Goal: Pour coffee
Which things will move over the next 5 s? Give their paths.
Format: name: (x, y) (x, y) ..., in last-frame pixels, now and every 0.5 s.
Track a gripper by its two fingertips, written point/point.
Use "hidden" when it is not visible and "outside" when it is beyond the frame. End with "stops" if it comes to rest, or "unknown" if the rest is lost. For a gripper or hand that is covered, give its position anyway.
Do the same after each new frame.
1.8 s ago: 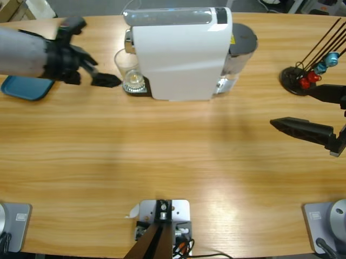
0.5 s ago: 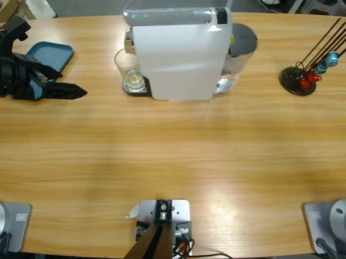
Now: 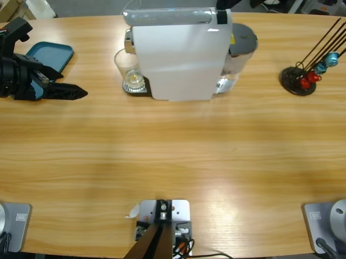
robot's left gripper: (50, 71)/(73, 90) (50, 71)/(73, 90) (51, 71)/(73, 90) (51, 71)/(73, 90) (51, 71)/(73, 90) (54, 74)/(77, 95) (63, 74)/(81, 98) (66, 76)/(84, 102) (66, 77)/(87, 101) (68, 78)/(88, 102) (70, 80)/(90, 103)
robot's right gripper: outside (228, 1)/(228, 1) outside outside (230, 1)/(230, 1) (259, 12)/outside (271, 112)/(298, 81) (270, 134)/(292, 99) (260, 137)/(283, 104) (259, 137)/(281, 104) (257, 138)/(279, 105)

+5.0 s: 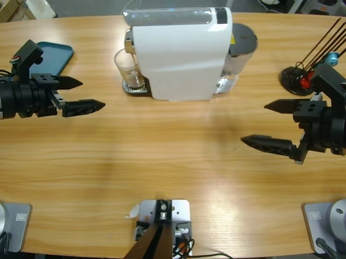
robot's left gripper: (70, 80)/(90, 103) (72, 80)/(92, 103) (74, 81)/(94, 104) (75, 82)/(94, 105) (76, 83)/(96, 106) (76, 83)/(96, 106) (71, 80)/(93, 102) (64, 76)/(88, 98) (61, 63)/(87, 81) (87, 62)/(109, 82) (104, 68)/(122, 86)

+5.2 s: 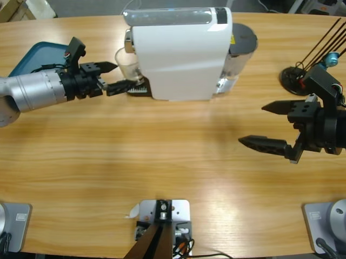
clear glass cup: (130, 66) (130, 66) (130, 66) (129, 69) (117, 66) (103, 62) (51, 53) (24, 53) (33, 59) stops
robot's left gripper: (109, 64)/(126, 82) (106, 68)/(122, 84) (107, 53)/(123, 68) (118, 55)/(129, 67) (122, 56)/(127, 62) (105, 58)/(110, 62) (36, 39)/(44, 42) (5, 42)/(14, 42) (11, 52)/(30, 49) (6, 57)/(30, 55) outside
robot's right gripper: (254, 138)/(276, 107) (252, 139)/(274, 108) (251, 140)/(273, 109) (249, 140)/(271, 110) (248, 141)/(270, 111) (248, 141)/(270, 111) (248, 141)/(270, 110) (248, 141)/(270, 111) (247, 142)/(269, 111) (246, 139)/(268, 109) (249, 137)/(269, 109)

